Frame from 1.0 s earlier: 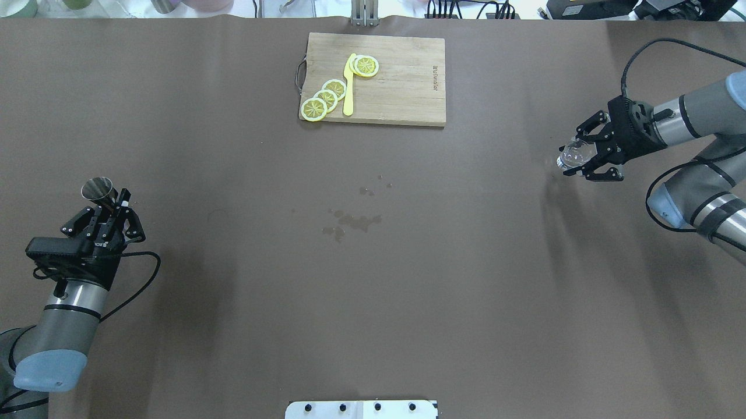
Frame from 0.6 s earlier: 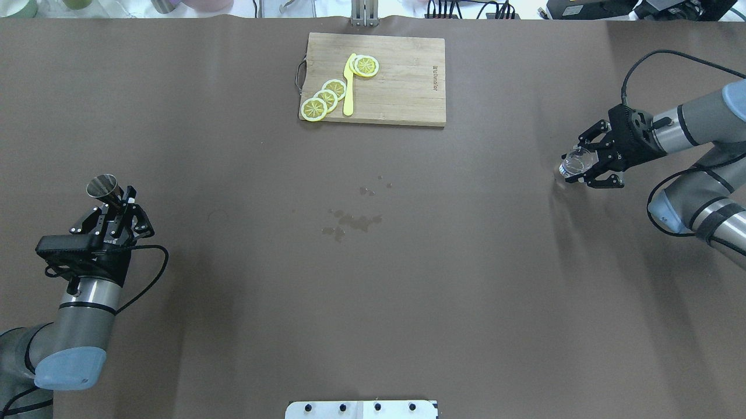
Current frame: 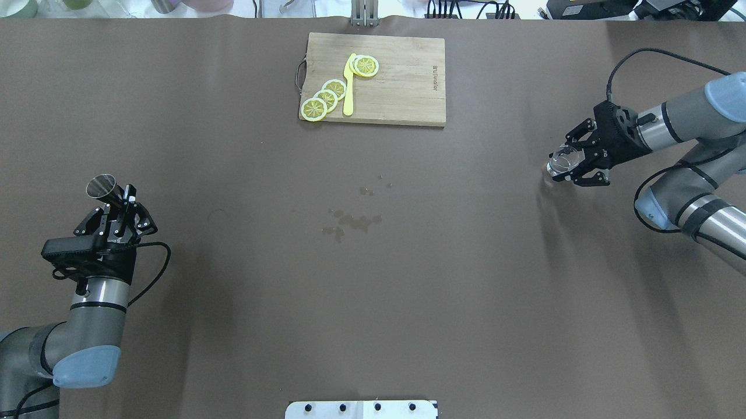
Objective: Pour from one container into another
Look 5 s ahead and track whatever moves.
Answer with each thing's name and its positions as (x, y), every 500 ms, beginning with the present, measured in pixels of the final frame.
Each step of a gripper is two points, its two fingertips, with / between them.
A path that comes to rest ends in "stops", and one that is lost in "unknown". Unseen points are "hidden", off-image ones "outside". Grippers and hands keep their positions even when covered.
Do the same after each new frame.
metal jigger: (113, 197) (127, 196) (144, 195) (160, 195) (167, 196) (169, 197) (171, 198) (175, 199) (180, 201) (183, 205) (184, 206)
small clear glass: (563, 162) (549, 166) (542, 173) (540, 176) stops
robot's left gripper: (122, 186)/(131, 185) (135, 185)/(145, 184) (147, 182)/(157, 181) (163, 180)/(172, 179) (169, 183)/(178, 181) (170, 185)/(179, 184) (173, 186)/(182, 185) (176, 186)/(185, 185) (180, 186)/(190, 184) (165, 192)/(205, 186) (159, 204)/(206, 200)
robot's right gripper: (555, 179)/(551, 159) (539, 182)/(536, 162) (532, 188)/(529, 169) (531, 190)/(528, 171) (530, 192)/(527, 170) (534, 197)/(529, 161) (539, 186)/(534, 150) (556, 161)/(554, 125) (595, 112)/(601, 81) (632, 62)/(654, 42) (667, 50)/(699, 36)

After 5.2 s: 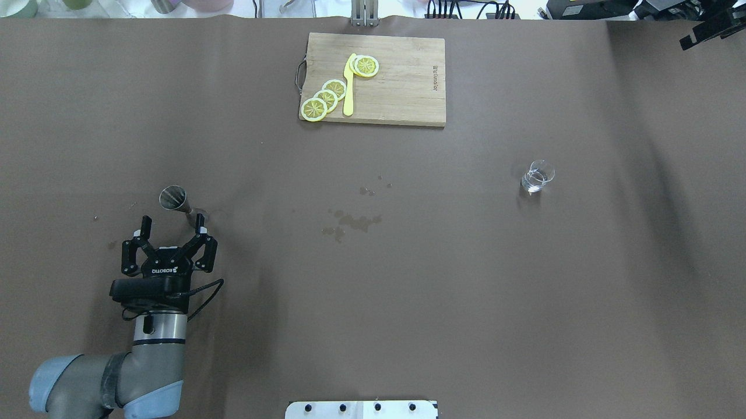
robot's left gripper: (150, 216)/(199, 215) (143, 241)/(194, 244) (105, 228)/(157, 227) (87, 204)/(137, 199) (91, 152)/(137, 168) (54, 133)/(98, 153) outside/(19, 149) outside outside outside outside
robot's right gripper: (684, 44)/(719, 35) (699, 41)/(743, 39) outside outside outside outside outside outside outside stops

